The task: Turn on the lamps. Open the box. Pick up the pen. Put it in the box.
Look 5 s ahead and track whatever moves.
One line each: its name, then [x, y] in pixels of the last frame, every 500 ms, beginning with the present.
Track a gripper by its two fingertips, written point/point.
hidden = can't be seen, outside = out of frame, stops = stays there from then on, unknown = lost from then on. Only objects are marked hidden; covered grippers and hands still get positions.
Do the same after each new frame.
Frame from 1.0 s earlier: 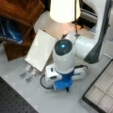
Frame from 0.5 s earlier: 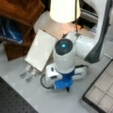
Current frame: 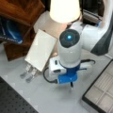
black pen: [71, 80] [73, 74] [75, 68] [84, 67] [91, 70] [99, 72] [105, 76] [109, 81] [111, 86] [111, 89] [111, 91]
gripper: [69, 77]/[72, 77] [71, 72]/[73, 71] [75, 66]/[77, 67] [83, 66]/[85, 67] [90, 68]/[93, 69] [98, 70]/[100, 71] [107, 73]/[110, 75] [111, 78]/outside [111, 83]/outside outside outside

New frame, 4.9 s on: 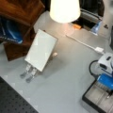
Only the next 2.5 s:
gripper: outside outside [109, 81]/outside [108, 75]/outside [96, 65]/outside [76, 53]/[92, 64]

